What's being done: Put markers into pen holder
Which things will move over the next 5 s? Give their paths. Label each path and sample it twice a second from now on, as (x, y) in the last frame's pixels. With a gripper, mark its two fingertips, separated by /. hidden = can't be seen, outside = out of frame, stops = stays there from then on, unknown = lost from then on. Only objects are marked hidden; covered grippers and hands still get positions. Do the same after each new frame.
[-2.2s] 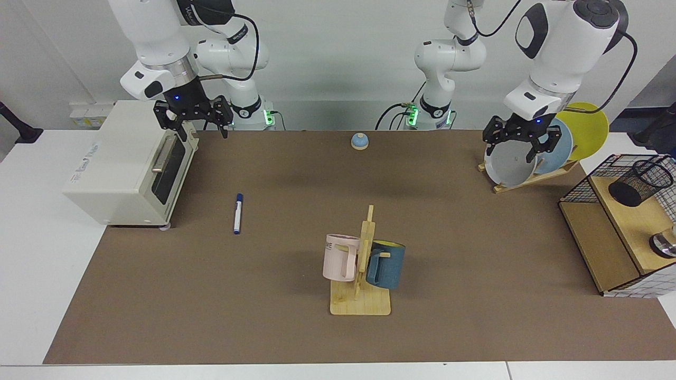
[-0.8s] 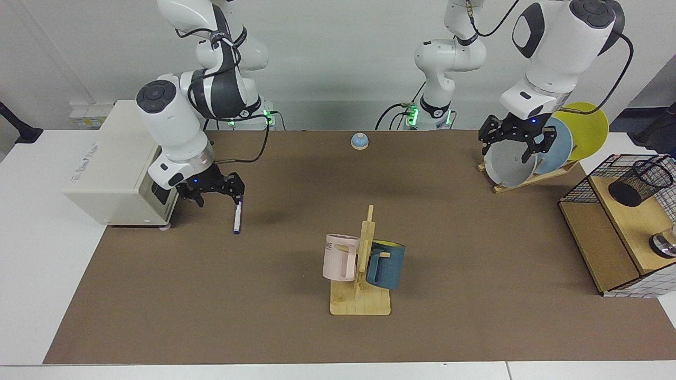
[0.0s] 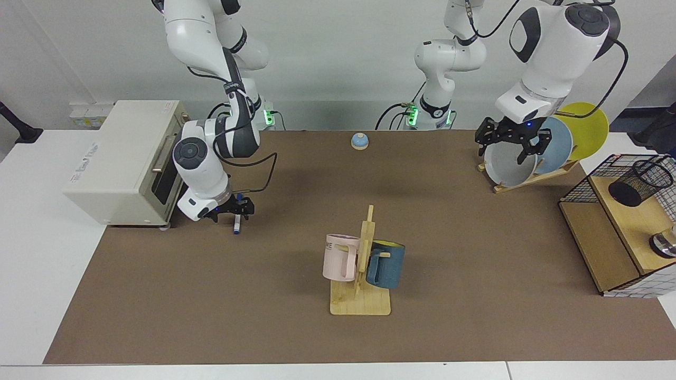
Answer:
white marker with blue cap: (238, 213) (238, 213) (237, 213) (245, 211) (272, 195) (320, 160) (357, 150) (369, 146) stops
robot's left gripper: (481, 155)/(518, 162) (481, 155)/(517, 162) (481, 155)/(517, 162) (481, 155)/(517, 163) (471, 151)/(504, 168) (448, 143)/(473, 168) (416, 130)/(436, 158) (383, 122)/(397, 148) (378, 129)/(390, 150) (379, 138)/(382, 144) (380, 139)/(383, 144)
robot's right gripper: (218, 221)/(247, 219) (222, 225)/(243, 224) (231, 226)/(236, 226) (238, 226)/(243, 227) (260, 205)/(264, 206) (312, 170)/(316, 172) (345, 159)/(349, 162) (359, 152)/(362, 156) (360, 152)/(363, 155) (360, 153)/(363, 156) (357, 148)/(367, 158)

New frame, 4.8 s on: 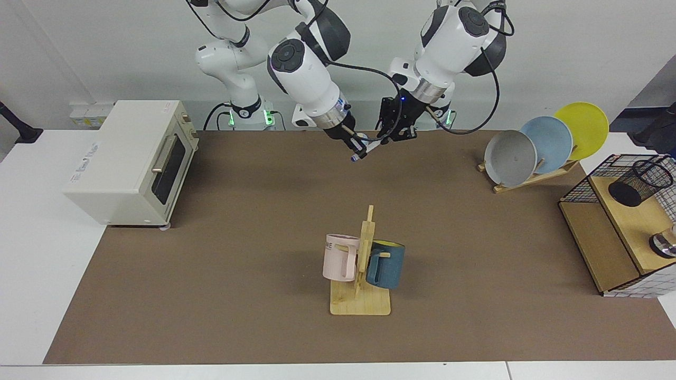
white marker with blue cap: (373, 145) (375, 145) (382, 149) (416, 160) (463, 169) (513, 169) (571, 160) (615, 161) (656, 161) (669, 158) (658, 171)
robot's left gripper: (379, 138)/(382, 143) (382, 140)/(385, 145) (388, 143)/(392, 148) (416, 151)/(420, 156) (469, 160)/(475, 163) (524, 158)/(529, 162) (584, 149)/(587, 154) (633, 151)/(635, 157) outside outside outside
robot's right gripper: (360, 152)/(364, 156) (344, 141)/(363, 157) (264, 145)/(294, 152) (216, 160)/(250, 161) (198, 162)/(232, 165) (183, 145)/(220, 145) stops

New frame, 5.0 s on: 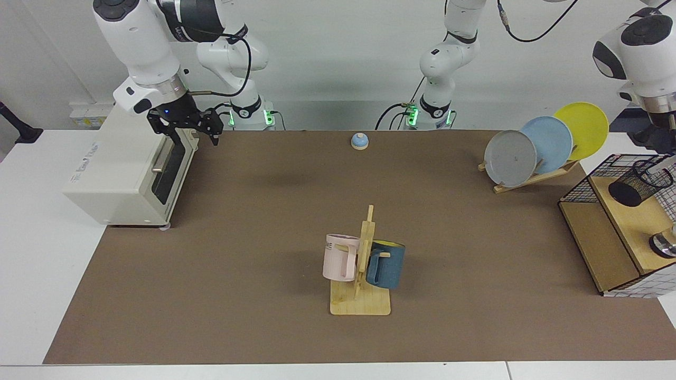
white marker with blue cap: (658, 171) (649, 179) (643, 183) stops
robot's left gripper: outside outside (623, 148)/(648, 170) (539, 151)/(578, 165) (503, 156)/(543, 163) (500, 157)/(539, 162) (499, 157)/(539, 162) (493, 158)/(531, 161) (482, 156)/(518, 158) (484, 154)/(520, 156) (485, 151)/(522, 154)
robot's right gripper: (180, 143)/(216, 143) (180, 143)/(216, 143) (180, 143)/(216, 143) (180, 143)/(216, 143) (179, 142)/(214, 143) (167, 163)/(203, 165) (161, 167)/(197, 169) (159, 158)/(197, 159) stops

